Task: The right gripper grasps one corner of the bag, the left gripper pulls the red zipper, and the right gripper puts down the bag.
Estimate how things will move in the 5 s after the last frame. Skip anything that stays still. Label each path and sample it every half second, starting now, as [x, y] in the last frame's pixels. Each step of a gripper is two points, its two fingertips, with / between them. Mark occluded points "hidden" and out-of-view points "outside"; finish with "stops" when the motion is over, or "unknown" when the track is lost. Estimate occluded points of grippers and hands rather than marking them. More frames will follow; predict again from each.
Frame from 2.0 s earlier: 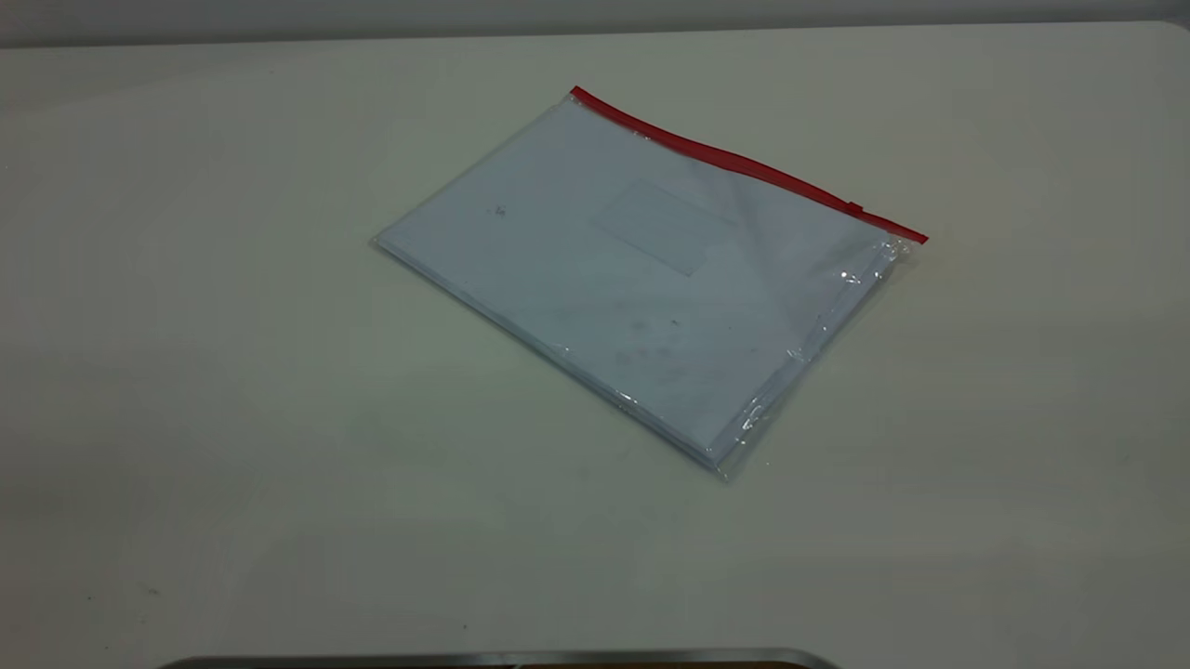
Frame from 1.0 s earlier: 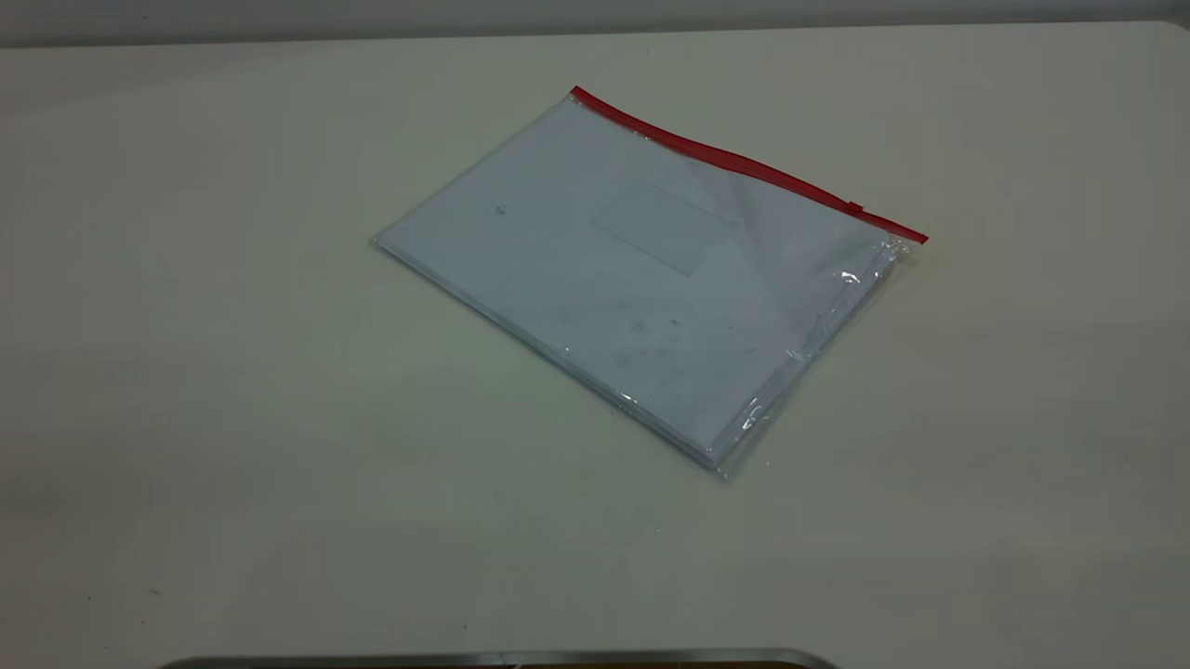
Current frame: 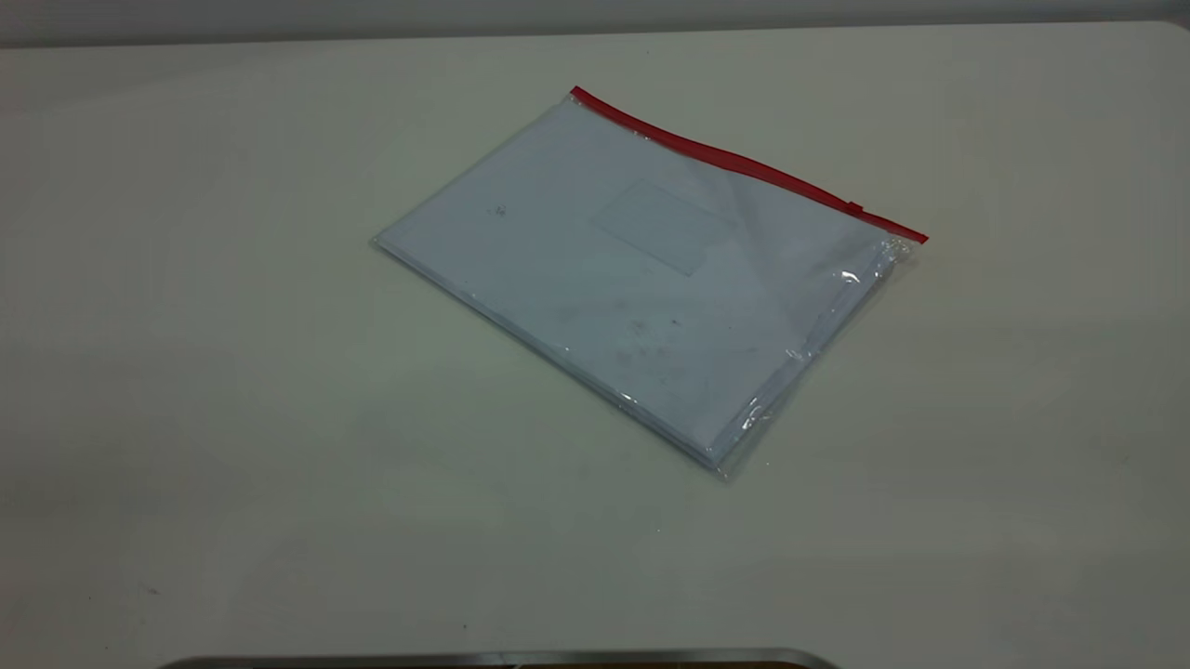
clear plastic document bag with red zipper: [653, 271] [653, 271] [653, 271] [653, 271] [653, 271] [653, 271] [653, 271] [651, 269] [633, 267] [573, 281] [490, 315]
robot's left gripper: outside outside outside outside [286, 13]/[335, 18] [298, 14]/[347, 20] [299, 15]/[347, 21] [299, 15]/[348, 21] [300, 14]/[348, 22] [380, 20]/[410, 56] [455, 70]/[471, 120]
robot's right gripper: outside outside outside [1146, 141]/outside [901, 231]/[958, 250] [902, 239]/[942, 262] [896, 250]/[932, 269] [844, 233]/[873, 256] [831, 221]/[833, 222] [733, 208]/[734, 208] [647, 200]/[647, 199]

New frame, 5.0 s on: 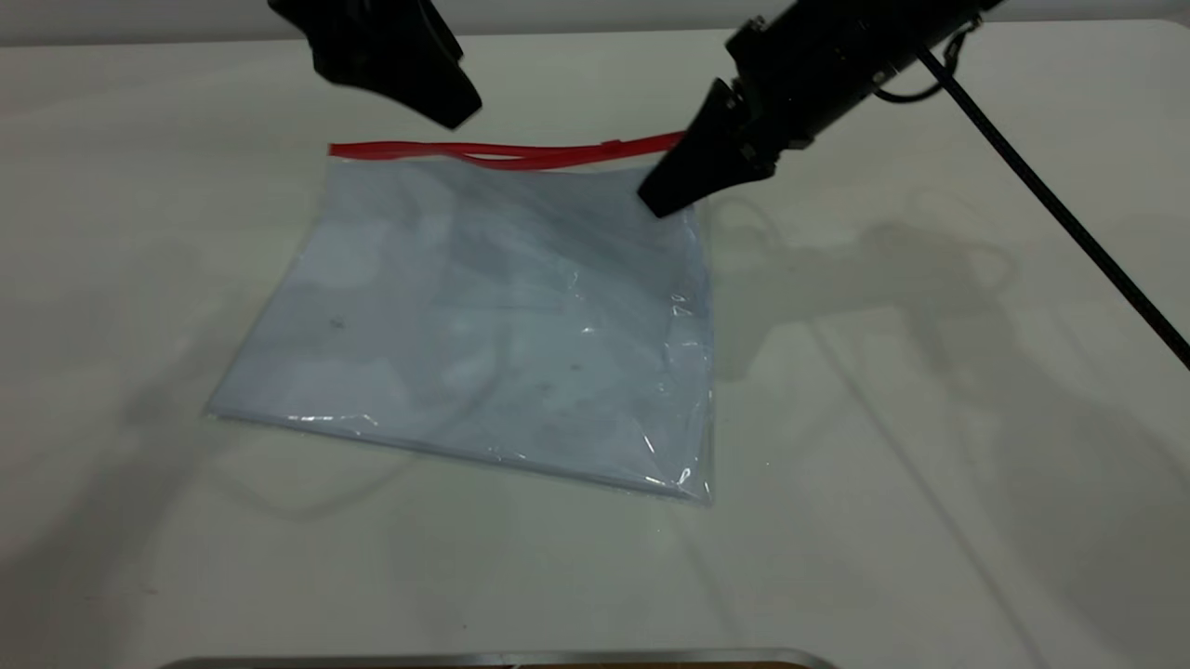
clear plastic document bag with red zipper: [493, 312] [453, 343] [446, 368] [446, 370] [446, 370] [446, 370] [461, 364] [517, 329] [574, 295] [630, 260] [666, 303]
robot's left gripper: [451, 63]/[468, 112] [500, 114]/[499, 173] [537, 106]/[534, 166] [552, 147]/[550, 205] [561, 152]/[560, 189] [561, 165]/[561, 175] [558, 157]/[558, 165] [515, 143]/[516, 150] [418, 123]/[419, 129] [374, 122]/[376, 127] [363, 106]/[383, 140]
robot's right gripper: [651, 202]/[652, 201] [608, 223]/[608, 221] [592, 223]/[592, 220] [591, 212]/[591, 209] [591, 212]/[591, 209] [591, 212]/[591, 210] [610, 192]/[610, 190] [733, 121]/[733, 120] [798, 95]/[800, 94] [812, 90]/[815, 88] [807, 85]/[847, 67]

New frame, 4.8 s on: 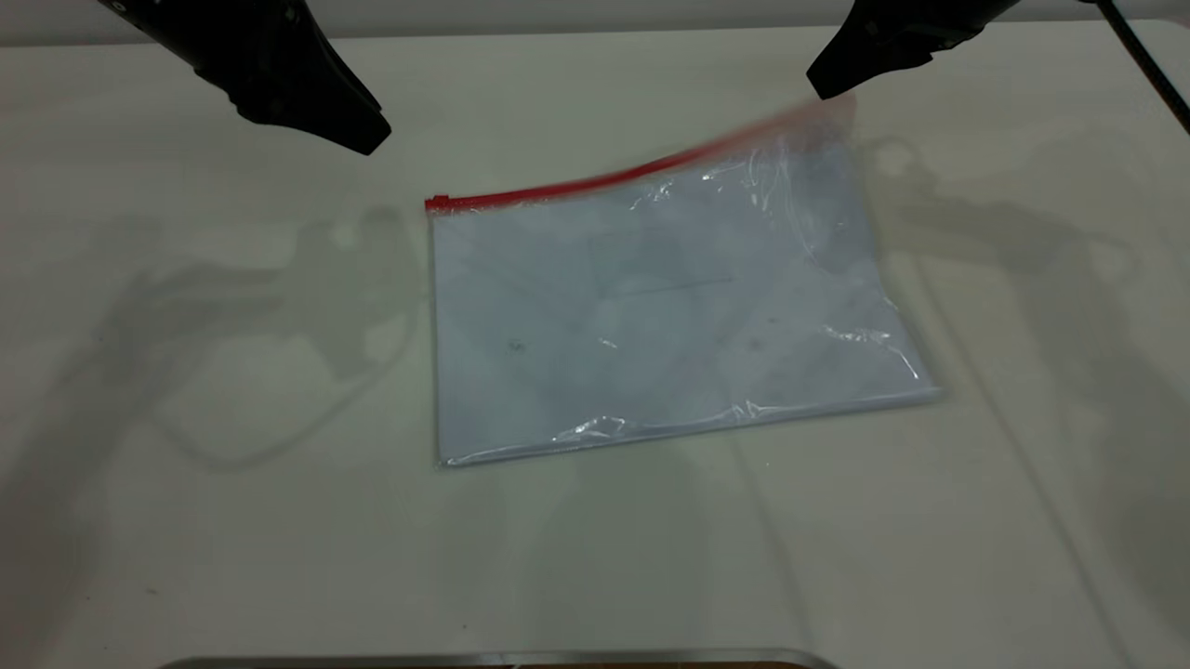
robot's left gripper: [369, 120]/[377, 140] outside outside outside outside outside outside outside outside outside outside
robot's right gripper: [813, 88]/[833, 78] outside outside outside outside outside outside outside outside stops

